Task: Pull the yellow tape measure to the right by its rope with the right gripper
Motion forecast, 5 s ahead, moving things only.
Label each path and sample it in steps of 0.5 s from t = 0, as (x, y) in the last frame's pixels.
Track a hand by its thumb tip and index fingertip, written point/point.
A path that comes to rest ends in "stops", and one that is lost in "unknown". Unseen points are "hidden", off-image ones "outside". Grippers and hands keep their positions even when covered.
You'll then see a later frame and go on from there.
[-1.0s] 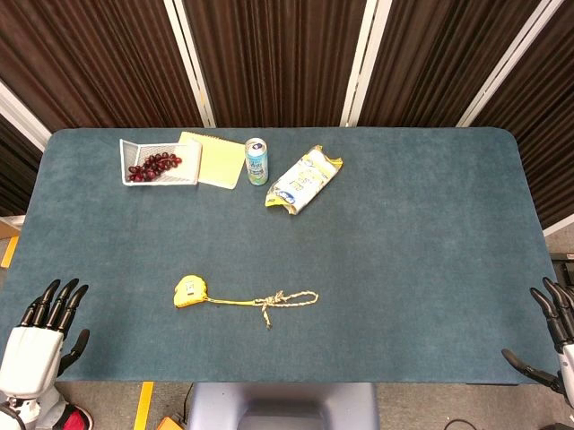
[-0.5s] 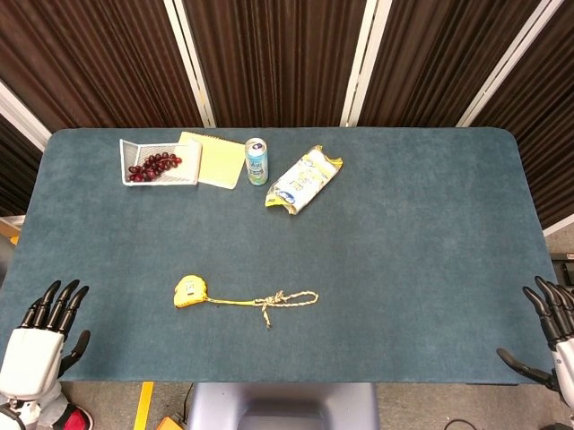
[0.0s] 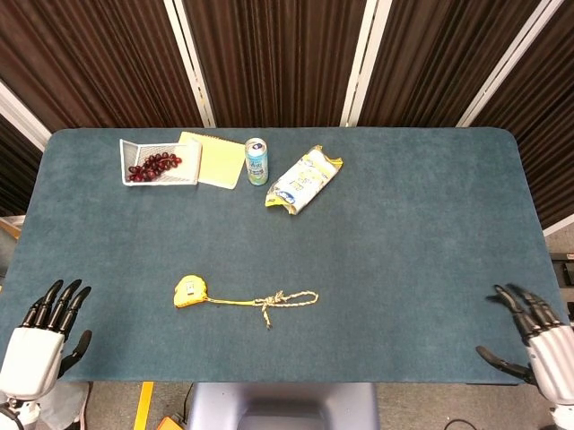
yellow tape measure: (191, 292) (191, 292) (191, 292) (191, 292) (191, 292) (191, 292) (191, 292) (196, 292) (230, 292) (271, 292) (318, 292)
knotted beige rope: (283, 301) (283, 301) (283, 301) (283, 301) (283, 301) (283, 301) (284, 301) (290, 296) (325, 283) (369, 282) (418, 282)
left robot hand: (89, 332)/(90, 288) (84, 331)/(83, 287) (85, 332)/(85, 288) (86, 332)/(86, 288) (85, 333)/(85, 289) (84, 333)/(83, 288) (81, 333)/(79, 289) (79, 333)/(78, 289) (83, 333)/(83, 289) (88, 334)/(88, 290) (89, 334)/(90, 290)
right robot hand: (478, 348)/(496, 288) (401, 356)/(385, 321) (346, 331)/(336, 316) (323, 315)/(314, 302) (317, 309)/(308, 297) (315, 306)/(308, 296) (314, 303)/(308, 295) (323, 297)/(317, 290) (360, 284)/(355, 278) (405, 283)/(401, 277) (455, 284)/(454, 277)

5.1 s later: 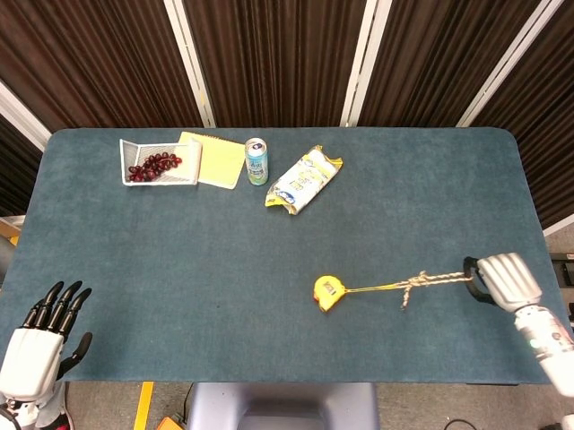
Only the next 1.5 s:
yellow tape measure: (330, 292) (368, 293) (373, 293) (373, 293)
knotted beige rope: (430, 281) (471, 279) (471, 281) (463, 288)
right robot hand: (469, 283)/(468, 276) (508, 279)/(510, 272) (498, 284)/(502, 273) (474, 297)/(488, 278)

